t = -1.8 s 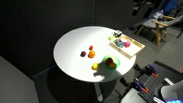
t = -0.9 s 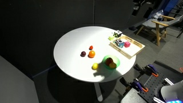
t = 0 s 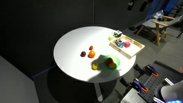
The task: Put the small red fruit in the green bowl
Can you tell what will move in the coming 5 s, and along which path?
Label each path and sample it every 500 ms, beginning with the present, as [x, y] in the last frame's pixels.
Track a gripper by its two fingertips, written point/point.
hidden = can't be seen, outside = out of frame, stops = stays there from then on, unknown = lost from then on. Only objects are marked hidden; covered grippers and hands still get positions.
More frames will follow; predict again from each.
gripper: [141, 12]/[130, 11] [136, 10]/[126, 13] [131, 13]/[122, 16] [130, 13]/[121, 16] [129, 13]/[121, 16] [121, 15]/[113, 18] [115, 20]/[107, 22] [111, 22]/[103, 25] [110, 25]/[103, 28] [110, 27]/[103, 31] [110, 28]/[103, 32]

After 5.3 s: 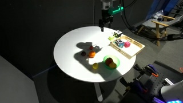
gripper: [110, 28]/[103, 32] [107, 29]/[100, 32] [102, 32]/[97, 35] [99, 35]/[94, 38] [97, 38]/[91, 42] [97, 41]/[92, 44] [97, 42]/[91, 46] [95, 42]/[90, 45] [95, 42]/[90, 46] [95, 43]/[90, 47] [95, 45]/[91, 47]

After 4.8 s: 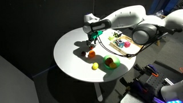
small red strawberry: [91, 47] [93, 47] [93, 45] [93, 43] [93, 41] [93, 38] [94, 37] [98, 37] [102, 38] [104, 41] [106, 44]
gripper: [95, 44]/[90, 47] [94, 45]/[92, 47] [95, 43]/[92, 45] [95, 41]/[93, 43] [95, 39]/[92, 41] [94, 37]/[92, 38] [95, 34]/[92, 36] [99, 34]/[96, 36] [104, 36]/[101, 38] [106, 40]/[103, 42] [108, 42]/[106, 45]

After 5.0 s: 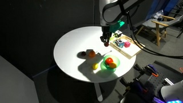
small red strawberry: [106, 44] [106, 45] [106, 45] [106, 47] [108, 51] [111, 55] [113, 58] [116, 63] stops
gripper: [108, 42]/[106, 45] [109, 43]/[106, 46] [109, 44]/[106, 46] [108, 45]/[106, 48] [110, 49]/[107, 51] [112, 52]/[110, 55] [114, 55]/[112, 58] [116, 53]/[111, 59] [118, 53]/[113, 60] [119, 51]/[112, 57] [120, 47]/[112, 53]

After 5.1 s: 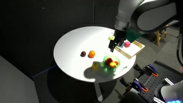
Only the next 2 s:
gripper: [120, 46]/[112, 51] [124, 43]/[116, 49] [126, 43]/[118, 48] stops

